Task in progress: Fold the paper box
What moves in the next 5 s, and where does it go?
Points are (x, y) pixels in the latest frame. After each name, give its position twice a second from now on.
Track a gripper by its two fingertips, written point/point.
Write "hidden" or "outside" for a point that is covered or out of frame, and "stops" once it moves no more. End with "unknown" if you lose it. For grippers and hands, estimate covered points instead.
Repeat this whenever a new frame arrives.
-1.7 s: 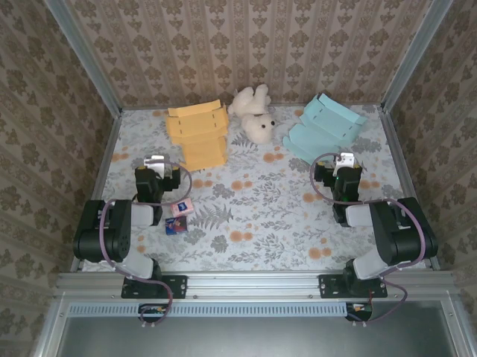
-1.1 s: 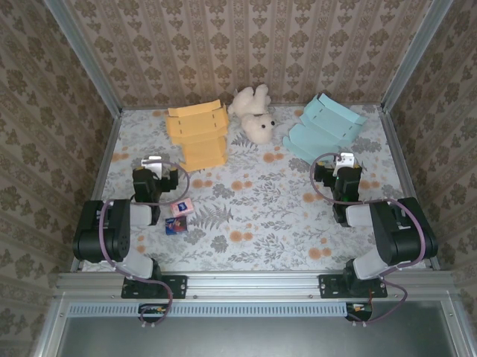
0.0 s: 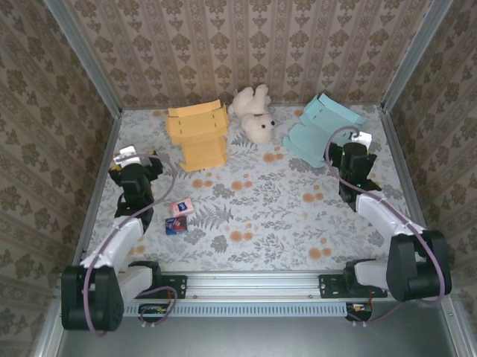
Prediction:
light blue paper box: (323, 132) (323, 132) (323, 132) (323, 132) (323, 133) (320, 143) (314, 158) (310, 170) stops
robot's left gripper: (121, 164)/(148, 154) (140, 177)/(162, 162) (174, 182)/(198, 173) (184, 175)/(210, 170) (186, 175)/(212, 170) (189, 175)/(215, 171) (193, 179)/(220, 176) (236, 163)/(260, 164) (267, 143)/(289, 149) (273, 150)/(287, 154) (279, 147)/(286, 149)
robot's right gripper: (335, 145)/(362, 153) (300, 137)/(325, 145) (282, 141)/(306, 147) (279, 147)/(302, 152) (279, 147)/(301, 153) (280, 165)/(302, 171) (277, 201)/(301, 204) (314, 193)/(339, 199) (317, 201)/(345, 204) stops

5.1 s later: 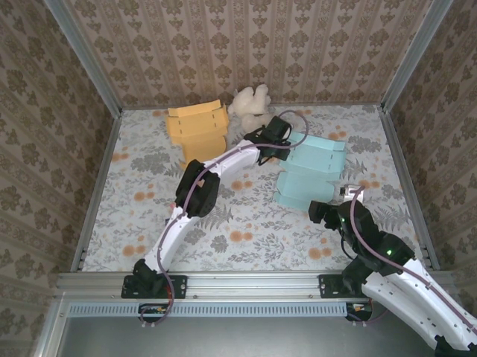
light blue paper box: (310, 170) (298, 175) (274, 178) (251, 178) (248, 182) (252, 186) (252, 187) (250, 187) (256, 195) (263, 202) (267, 207)
robot's left gripper: (281, 149)/(284, 150) (280, 155)/(280, 155) (233, 151)/(233, 151) (212, 167)/(212, 167) (208, 171)/(208, 171) (214, 174)/(214, 174) (214, 174)/(214, 174) (213, 174)/(213, 174) (209, 170)/(212, 171) (240, 184)/(241, 185) (230, 180)/(231, 180)
robot's right gripper: (315, 202)/(343, 205) (313, 203)/(340, 205) (296, 195)/(318, 194) (266, 160)/(274, 146) (266, 152)/(267, 137) (272, 153)/(271, 140) (276, 153)/(275, 144) (274, 151)/(274, 151) (273, 159)/(273, 159) (276, 166)/(276, 166) (282, 177)/(282, 176)

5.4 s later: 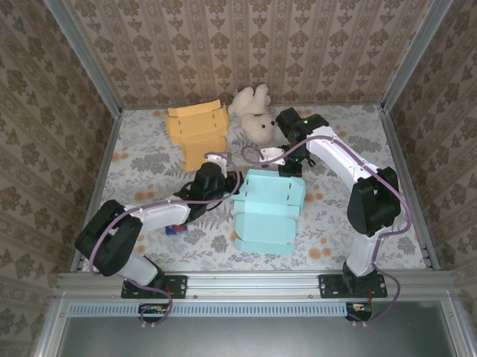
light blue paper box: (269, 210) (272, 214) (272, 212) (271, 209) (270, 205) (269, 198) (266, 195) stops
robot's left gripper: (241, 174)/(242, 174) (252, 177)/(252, 177) (240, 186)/(240, 186) (233, 192)/(233, 192) (251, 196)/(252, 196) (251, 193)/(251, 193) (212, 191)/(212, 191) (206, 192)/(206, 192) (219, 195)/(222, 196) (226, 192)/(229, 193) (228, 187)/(233, 189)
robot's right gripper: (281, 174)/(281, 174) (285, 179)/(285, 179) (285, 175)/(285, 174) (286, 172)/(286, 172) (286, 171)/(286, 171) (287, 169)/(287, 169) (275, 163)/(275, 163) (270, 167)/(270, 167) stops

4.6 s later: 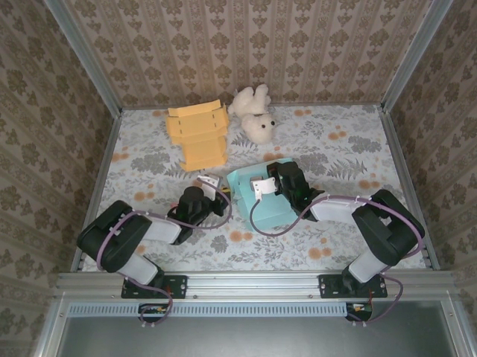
robot's left gripper: (226, 189)/(230, 191) (229, 186)/(234, 189) (235, 185)/(239, 187) (238, 183)/(243, 185) (234, 181)/(241, 184) (234, 179)/(241, 183) (239, 180)/(244, 183) (246, 181)/(249, 184) (250, 177)/(252, 178) (248, 172)/(249, 173) (245, 169)/(248, 169)

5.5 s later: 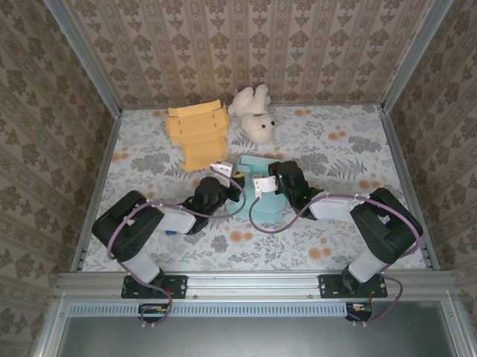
robot's left gripper: (238, 173)/(243, 175) (227, 173)/(236, 177) (233, 170)/(241, 174) (240, 169)/(246, 172) (243, 164)/(249, 166) (242, 163)/(243, 163) (238, 163)/(243, 164) (231, 164)/(244, 166) (231, 166)/(241, 169) (240, 161)/(241, 161) (237, 163)/(238, 163)

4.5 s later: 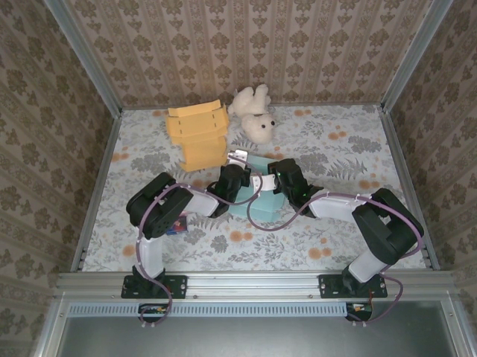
light blue paper box: (258, 187) (253, 191) (248, 194) stops
robot's left gripper: (240, 161)/(241, 161) (237, 163)/(238, 163) (225, 170)/(226, 170) (220, 172)/(221, 172) stops
robot's right gripper: (270, 167)/(270, 166) (269, 174)/(269, 164) (264, 150)/(276, 139) (266, 163)/(278, 164) (254, 169)/(267, 170) (253, 170)/(266, 171) (252, 166)/(266, 167) (252, 170)/(266, 170) (250, 176)/(263, 177) (266, 178)/(281, 180) (262, 176)/(277, 178)

